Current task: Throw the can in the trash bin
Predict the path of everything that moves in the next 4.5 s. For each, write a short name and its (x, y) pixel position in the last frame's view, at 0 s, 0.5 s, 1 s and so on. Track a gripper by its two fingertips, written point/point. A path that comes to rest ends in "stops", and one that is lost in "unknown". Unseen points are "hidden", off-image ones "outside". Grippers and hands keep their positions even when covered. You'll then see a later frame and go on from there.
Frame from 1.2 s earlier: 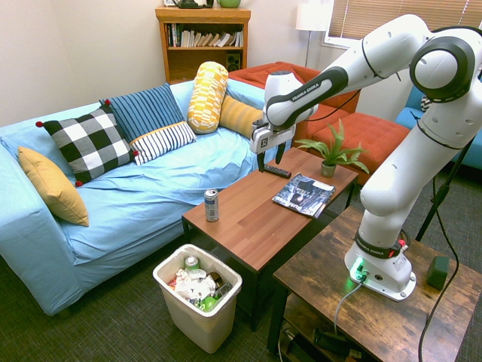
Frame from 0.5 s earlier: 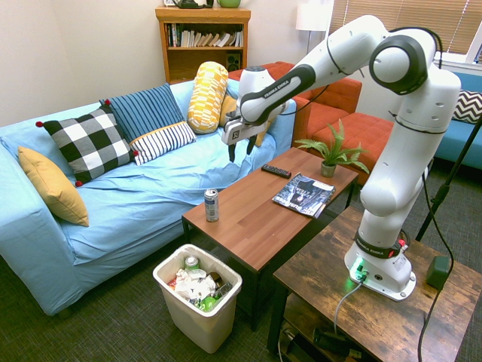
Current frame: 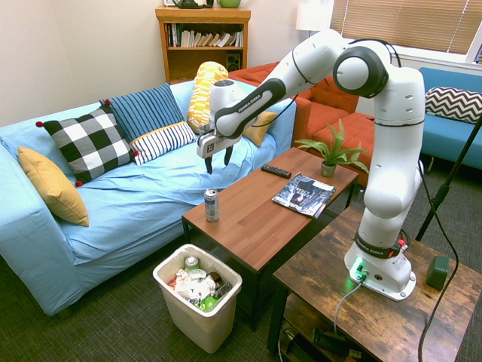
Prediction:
silver drink can: (212, 205) (212, 205) (212, 205) (212, 205) (212, 205) (212, 204) (198, 201) (189, 222) (195, 244) (196, 246)
robot gripper: (210, 173)/(226, 164) (204, 187)/(220, 179) (204, 195)/(220, 187) (204, 203)/(220, 194) (206, 204)/(221, 195) (207, 202)/(218, 196) (192, 200)/(204, 193) (184, 222)/(195, 213) (190, 246)/(200, 235) (191, 247)/(201, 236)

